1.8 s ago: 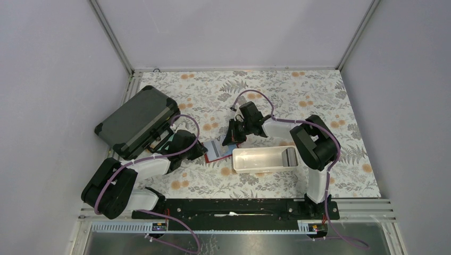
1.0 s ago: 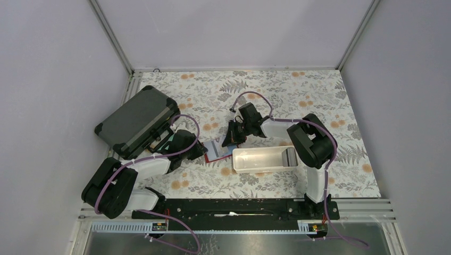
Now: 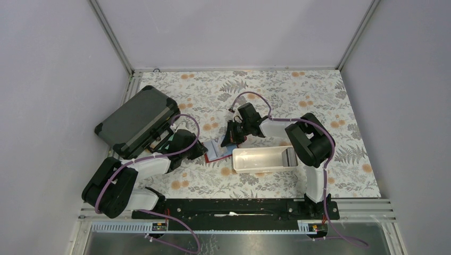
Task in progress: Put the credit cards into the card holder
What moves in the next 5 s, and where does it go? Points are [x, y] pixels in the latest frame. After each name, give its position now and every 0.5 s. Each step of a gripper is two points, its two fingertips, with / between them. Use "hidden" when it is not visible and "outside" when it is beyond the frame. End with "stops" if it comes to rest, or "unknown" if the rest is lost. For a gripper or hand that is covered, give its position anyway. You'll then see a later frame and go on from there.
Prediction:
robot's right gripper: [222, 146]/[222, 146] [222, 146]/[222, 146] [220, 147]/[223, 148] [218, 148]/[223, 148] [215, 148]/[225, 146] [218, 147]/[229, 145] [221, 146]/[233, 143] [223, 146]/[235, 141] [224, 146]/[237, 141] [222, 147]/[233, 143] [219, 147]/[229, 144]

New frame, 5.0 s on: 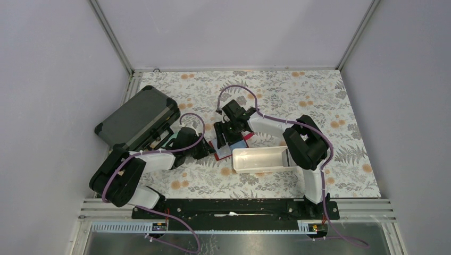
robot's left gripper: [213, 152]/[215, 151] [212, 152]/[215, 151] [200, 148]/[205, 145] [182, 146]/[197, 137] [166, 121]/[183, 114] [166, 124]/[184, 118] stops
robot's right gripper: [219, 147]/[228, 145] [217, 149]/[226, 146] [210, 150]/[218, 148] [216, 138]/[231, 133] [275, 142]/[296, 144] [285, 156]/[305, 160] [283, 159]/[303, 162] [286, 157]/[304, 160] [287, 156]/[304, 158] stops

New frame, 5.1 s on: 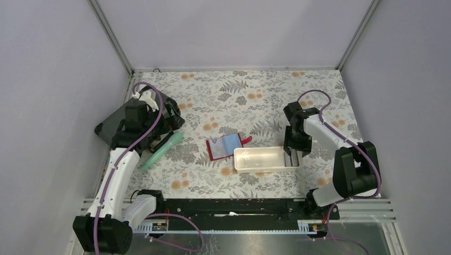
white card with black stripe: [289, 157] [290, 158] [290, 157] [289, 157] [289, 157] [290, 158] [290, 154] [288, 148] [264, 134] [242, 131] [232, 133]
robot's left gripper: [165, 126]/[183, 120] [165, 127]/[184, 121] [166, 127]/[184, 121] [166, 127]/[184, 121] [166, 127]/[184, 121] [166, 127]/[184, 121] [166, 127]/[184, 121] [170, 129]/[187, 123] [209, 131]/[219, 133] [230, 138]/[233, 141] [232, 138]/[232, 138]
robot's right gripper: [290, 154]/[303, 156] [293, 154]/[301, 155] [293, 154]/[302, 155] [295, 153]/[300, 154] [294, 153]/[299, 154] [293, 154]/[296, 154] [294, 153]/[294, 154] [292, 145]/[292, 145] [264, 129]/[264, 129] [239, 124]/[239, 124] [236, 127]/[236, 127]

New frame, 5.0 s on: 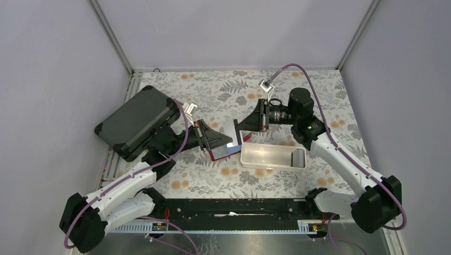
white card with black stripe: [232, 133] [221, 137] [217, 141] [218, 145] [219, 147] stops
robot's left gripper: [232, 138]/[232, 138] [220, 138]/[220, 138] [216, 149]/[216, 149] [219, 151]/[219, 150] [220, 150]/[220, 150] [220, 150]/[221, 149] [222, 150]/[222, 150] stops
robot's right gripper: [236, 127]/[236, 127] [236, 124]/[245, 125] [237, 133]/[246, 133] [239, 140]/[246, 140] [238, 141]/[244, 141] stops

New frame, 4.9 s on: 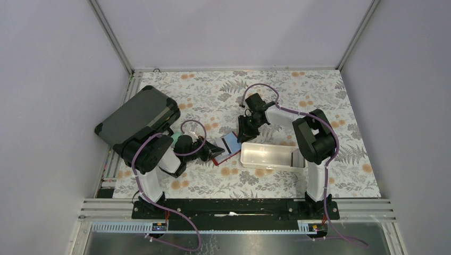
red card holder: [225, 149] [224, 149] [224, 151] [224, 151] [223, 151] [223, 152] [223, 152] [224, 152] [224, 153] [222, 156] [221, 158]
pale printed credit card: [218, 153] [218, 154] [218, 155] [218, 156] [218, 156] [218, 157] [218, 157] [218, 158] [218, 159] [217, 162] [216, 164]
robot's right gripper: [238, 142]/[242, 142] [237, 143]/[240, 143] [237, 143]/[240, 143] [237, 143]/[240, 143] [237, 144]/[239, 144] [237, 145]/[239, 144] [237, 144]/[239, 144] [237, 145]/[239, 144] [236, 145]/[239, 144] [232, 147]/[235, 147] [233, 149]/[233, 149]

